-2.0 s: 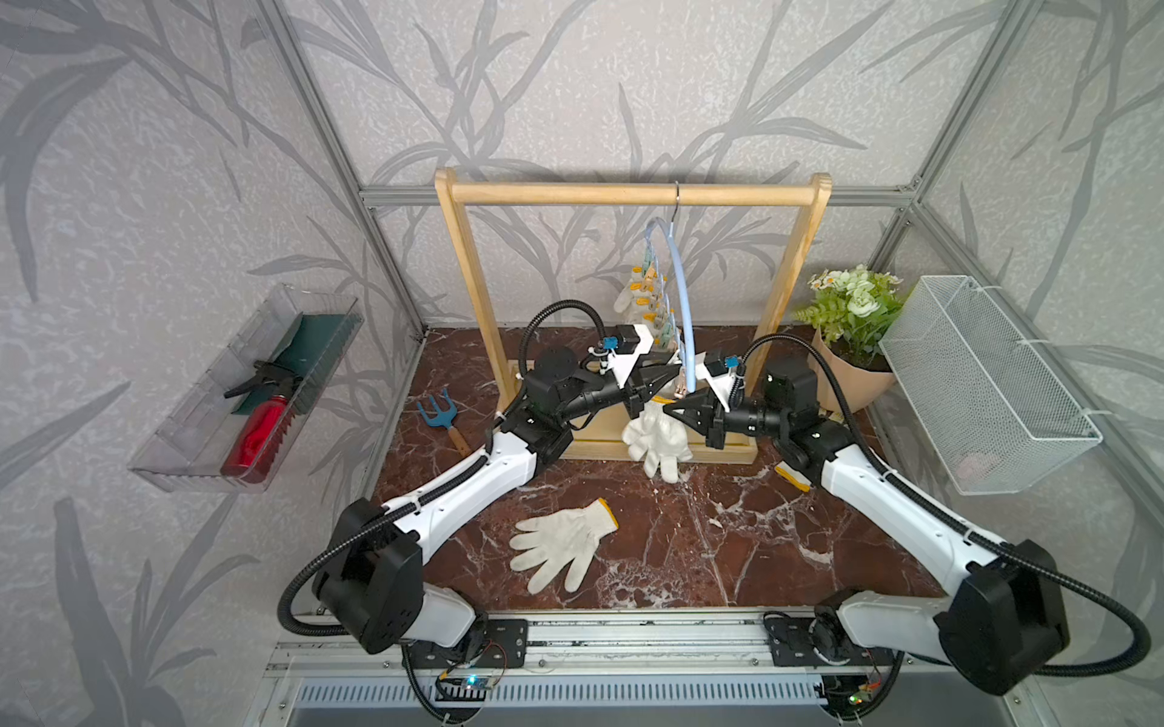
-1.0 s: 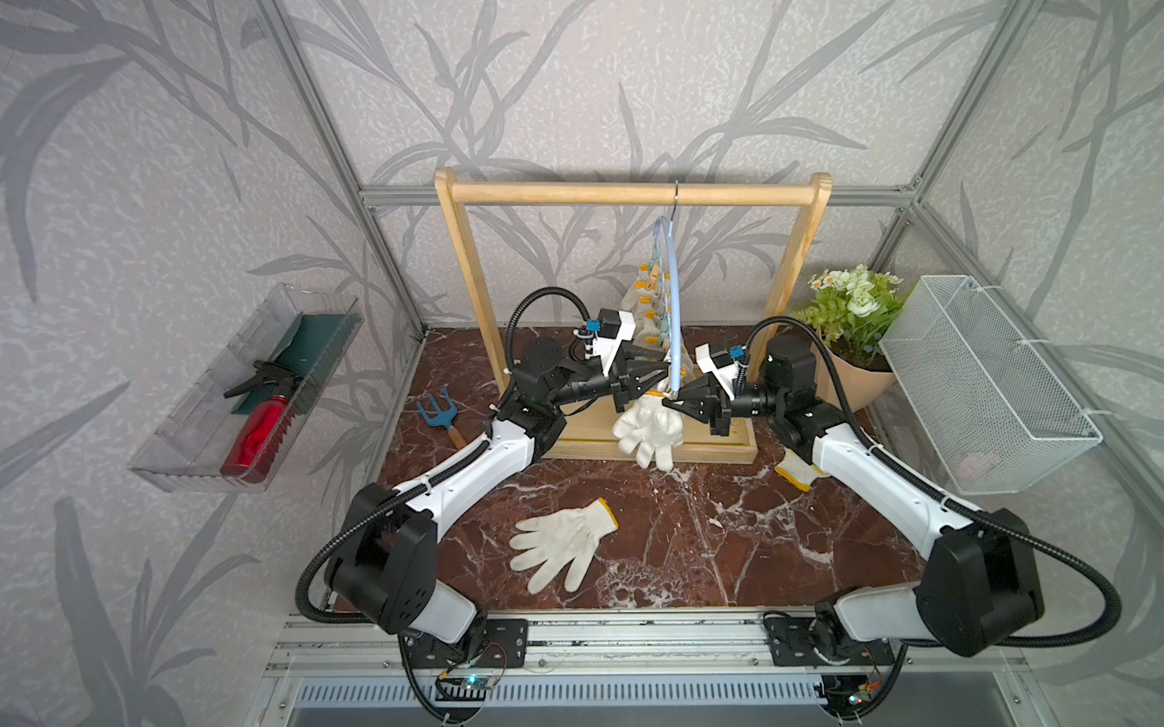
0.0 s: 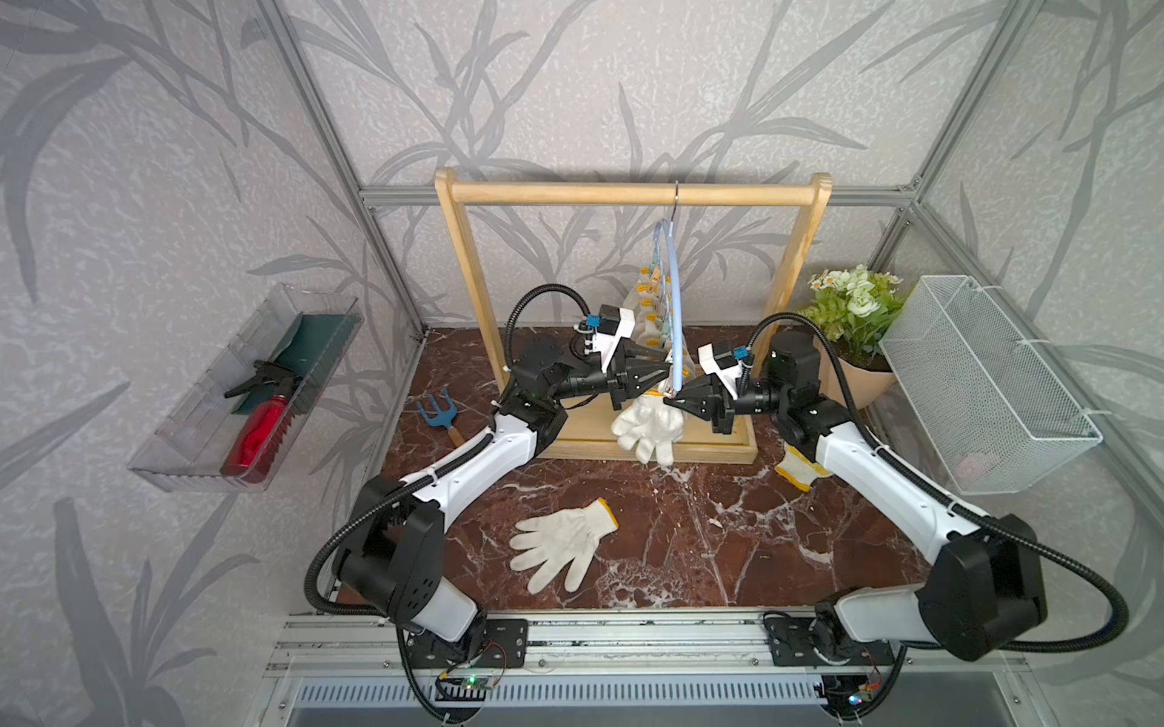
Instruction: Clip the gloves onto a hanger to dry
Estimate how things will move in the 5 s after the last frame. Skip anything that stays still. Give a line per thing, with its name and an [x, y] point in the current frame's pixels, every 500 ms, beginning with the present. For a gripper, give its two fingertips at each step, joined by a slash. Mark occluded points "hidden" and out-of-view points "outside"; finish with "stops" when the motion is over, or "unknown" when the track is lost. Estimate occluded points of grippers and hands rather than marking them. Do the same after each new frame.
white glove with yellow cuff: [648, 425] [649, 423] [651, 421] [654, 420] [657, 419] [658, 412] [666, 409] [676, 414] stops
robot's left gripper: [674, 359]/[676, 366] [674, 361]/[676, 367] [675, 360]/[676, 367] [674, 358]/[675, 365] [671, 355]/[674, 366] [657, 345]/[668, 370] [600, 374]/[624, 392] [584, 451]/[603, 466] [587, 488]/[603, 498] [590, 502]/[606, 511] [609, 502]/[610, 503]
robot's right gripper: [664, 399]/[664, 397] [665, 397]/[665, 394] [668, 388]/[668, 386] [670, 388]/[670, 386] [670, 387]/[670, 385] [669, 391]/[672, 375] [680, 421]/[693, 401] [689, 447]/[707, 435] [688, 449]/[706, 439] [690, 449]/[708, 438] [681, 473]/[700, 461]

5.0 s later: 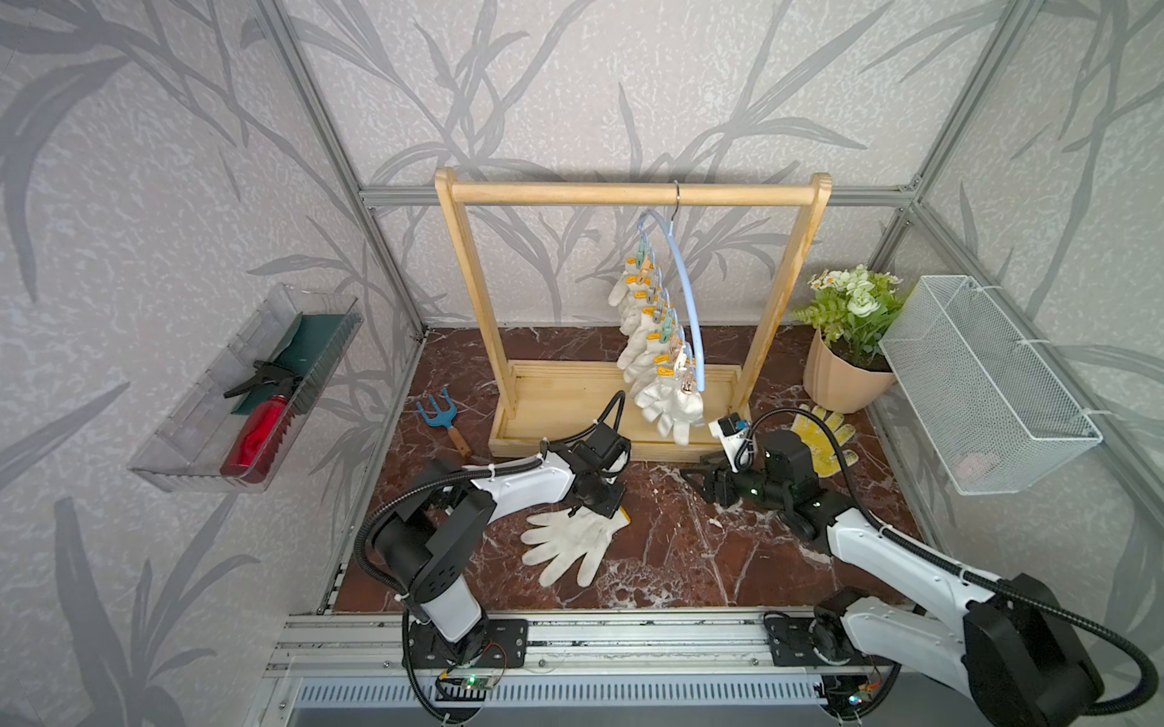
white glove with yellow cuff: [575, 538] [609, 496] [629, 479] [636, 474] [641, 474] [664, 483] [682, 491] [680, 491] [678, 491] [677, 489] [673, 468]
robot's left gripper: [609, 502]/[610, 503] [624, 461]/[625, 461] [634, 443]/[635, 444] [635, 439]/[636, 440] [635, 441]/[638, 443] [665, 426]/[675, 445] [690, 402]/[697, 426] [700, 383]/[706, 409] [705, 379]/[710, 406] [702, 376]/[707, 402] [701, 378]/[703, 390]
robot's right gripper: [681, 473]/[700, 461] [660, 490]/[675, 479] [641, 471]/[651, 461] [648, 454]/[654, 449] [654, 451]/[654, 450] [683, 454]/[685, 453] stops

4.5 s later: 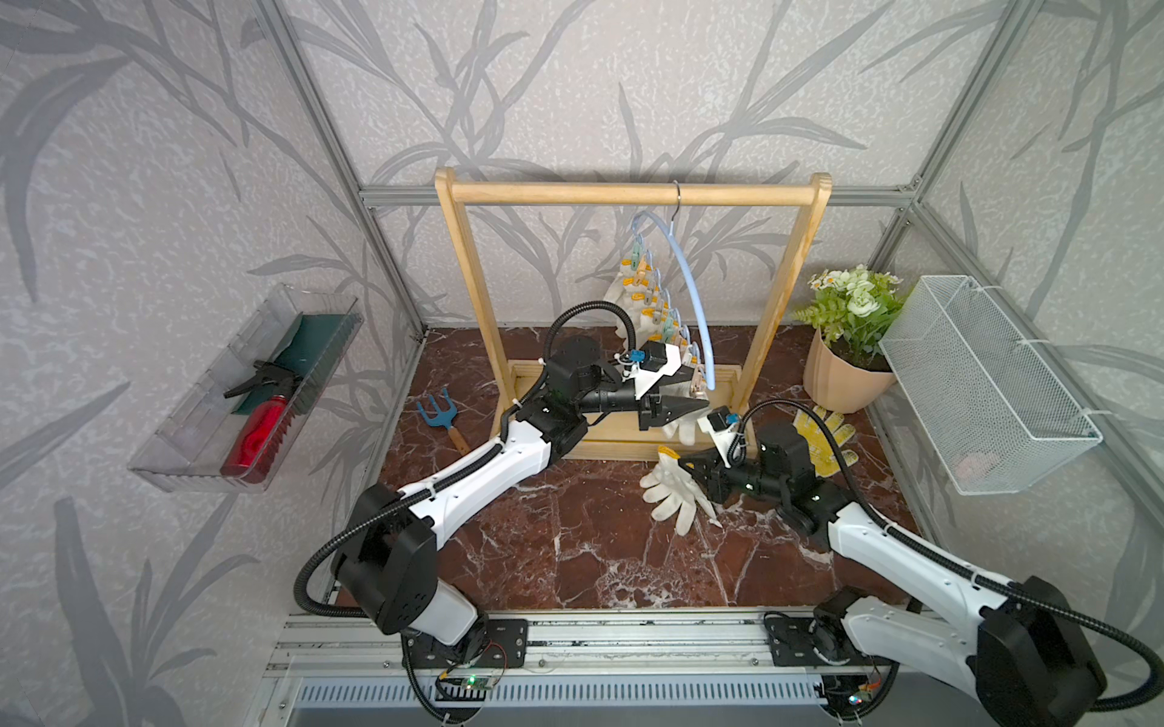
white glove with yellow cuff: [686, 409] [677, 410] [669, 412] stops
white glove with yellow cuff: [677, 489] [673, 468] [670, 447] [666, 433] [669, 433] [671, 430] stops
robot's left gripper: [702, 376]/[707, 402] [701, 378]/[703, 390] [698, 374]/[699, 382] [688, 373]/[689, 379] [687, 373]/[687, 379] [684, 374]/[684, 380] [683, 376]/[683, 382] [683, 377]/[683, 383] [678, 370]/[680, 393] [601, 371]/[633, 407] [484, 402]/[530, 408]
robot's right gripper: [680, 461]/[681, 460] [678, 461]/[680, 460] [679, 420]/[680, 418] [684, 407]/[685, 405] [684, 409]/[684, 407] [687, 404]/[688, 402] [689, 400]/[689, 398] [689, 398]/[689, 396] [687, 402]/[693, 381] [719, 414]/[743, 395] [745, 405]/[783, 400]

